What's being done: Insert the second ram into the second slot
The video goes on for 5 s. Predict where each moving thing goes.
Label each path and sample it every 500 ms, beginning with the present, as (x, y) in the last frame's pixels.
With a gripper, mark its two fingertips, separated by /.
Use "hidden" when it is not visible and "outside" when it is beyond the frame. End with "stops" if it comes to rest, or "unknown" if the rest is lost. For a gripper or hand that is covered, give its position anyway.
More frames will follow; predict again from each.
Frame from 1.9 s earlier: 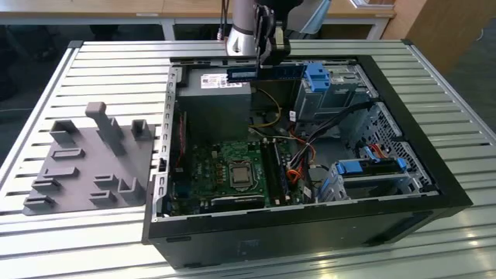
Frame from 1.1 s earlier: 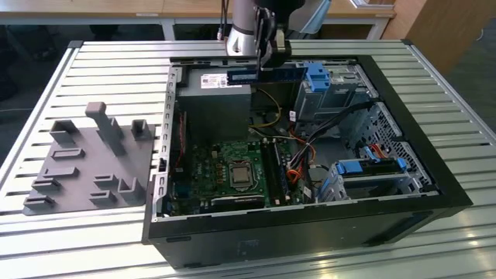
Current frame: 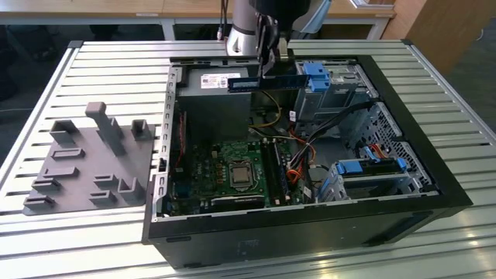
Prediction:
blue RAM stick: (268, 84) (269, 85) (269, 87) (270, 89) (271, 93) (271, 96) (271, 98) stops
gripper: (262, 93)/(263, 95) (263, 97)/(263, 98) (263, 97)/(263, 99) (264, 99)/(264, 100) (265, 105)/(265, 107) (265, 107)/(265, 109) stops

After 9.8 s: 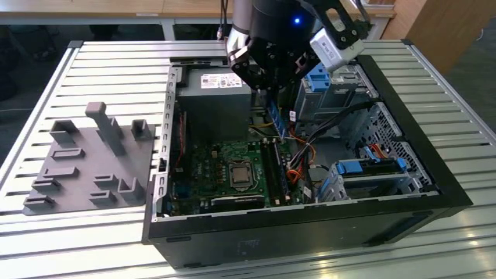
blue RAM stick: (273, 109) (272, 110) (271, 113) (271, 118) (271, 124) (271, 129) (271, 133) (271, 137) (271, 141) (271, 144) (270, 148)
gripper: (270, 112)/(268, 113) (270, 113)/(268, 114) (270, 116)/(268, 116) (270, 119)/(267, 120) (269, 123)/(267, 123) (270, 127)/(268, 127) (270, 130)/(268, 130) (270, 133)/(268, 134) (270, 137)/(267, 137) (269, 140)/(267, 140) (269, 143)/(267, 143)

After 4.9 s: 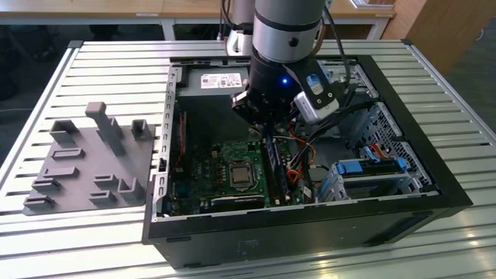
blue RAM stick: (270, 147) (270, 150) (270, 153) (271, 155) (271, 157) (271, 159) (271, 161) (271, 163) stops
gripper: (269, 142)/(267, 142) (270, 145)/(268, 145) (271, 147)/(269, 148) (272, 149)/(270, 149) (272, 151)/(270, 151) (273, 153)/(271, 153) (274, 155)/(272, 156) (273, 158)/(272, 158) stops

